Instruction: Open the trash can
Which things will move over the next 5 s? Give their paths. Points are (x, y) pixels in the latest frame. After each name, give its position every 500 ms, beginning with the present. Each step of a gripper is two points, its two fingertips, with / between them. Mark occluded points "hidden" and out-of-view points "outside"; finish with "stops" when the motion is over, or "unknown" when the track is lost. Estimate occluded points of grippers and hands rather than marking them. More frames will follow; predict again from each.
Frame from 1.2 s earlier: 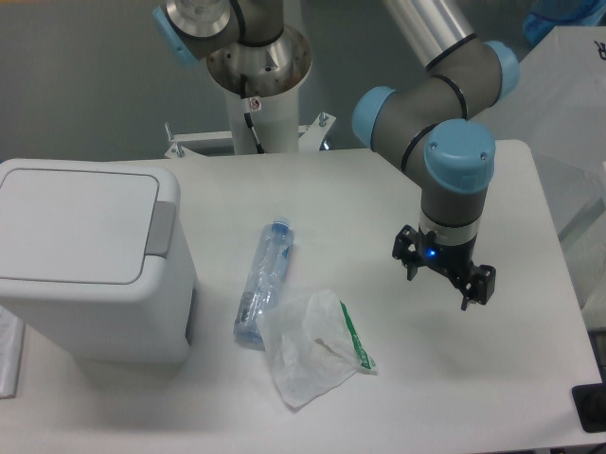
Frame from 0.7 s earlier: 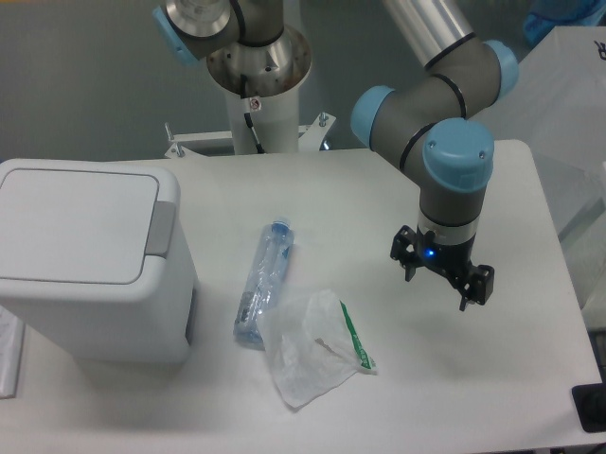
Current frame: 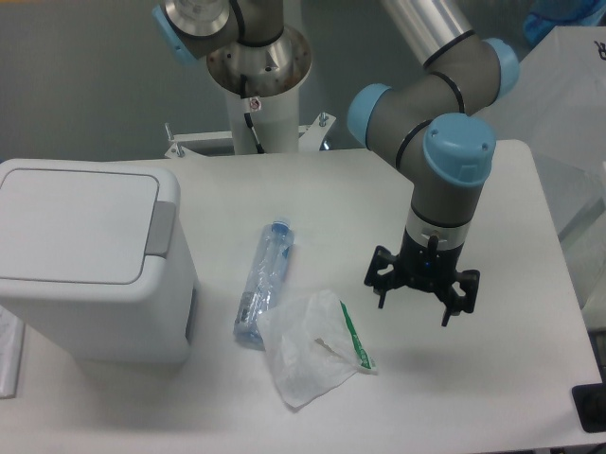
gripper: (445, 318)/(387, 301) (400, 339)/(339, 321) (333, 317)/(267, 294) (271, 269)/(204, 240) (244, 261)/(179, 231) (232, 261)/(168, 230) (230, 263)/(167, 232) (229, 265)/(167, 234) (230, 264)/(166, 233) (289, 278)/(224, 253) (378, 322)/(314, 307)

